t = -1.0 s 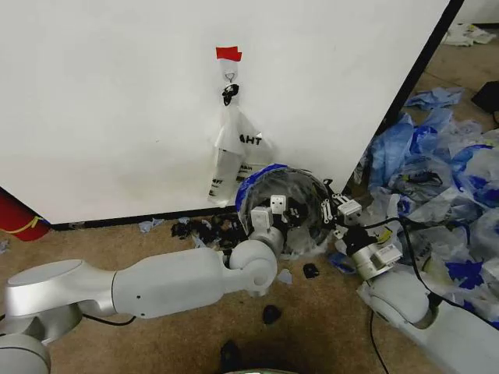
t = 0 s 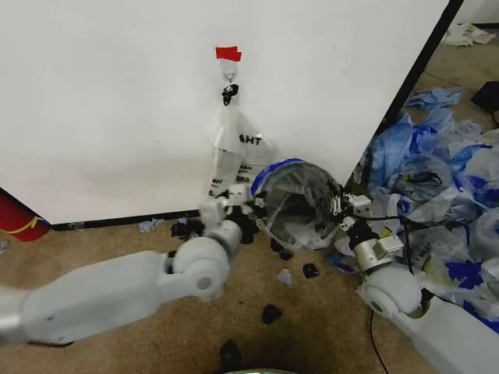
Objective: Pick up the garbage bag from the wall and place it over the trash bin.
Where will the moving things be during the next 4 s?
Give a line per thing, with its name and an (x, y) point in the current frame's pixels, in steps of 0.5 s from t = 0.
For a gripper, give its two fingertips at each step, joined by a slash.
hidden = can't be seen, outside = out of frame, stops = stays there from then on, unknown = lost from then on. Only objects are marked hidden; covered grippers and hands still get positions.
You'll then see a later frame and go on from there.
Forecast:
blue trash bin: (295, 206) (277, 216) (252, 251) (247, 265) (247, 272) stops
translucent plastic bin liner: (298, 206) (279, 212) (253, 245) (247, 258) (247, 266) stops
robot's left gripper: (261, 189)/(261, 189) (199, 160)/(199, 160) (184, 162)/(184, 162) (186, 178)/(186, 178) (188, 183)/(188, 183) (190, 190)/(190, 190) (178, 176)/(178, 176) (101, 167)/(113, 164) (106, 196)/(138, 187)
robot's right gripper: (333, 179)/(333, 179) (321, 191)/(321, 191) (289, 228)/(288, 228) (279, 240)/(279, 240) (285, 248)/(274, 244) (297, 251)/(273, 243) (331, 200)/(302, 203) (414, 171)/(374, 170) (445, 179)/(398, 180)

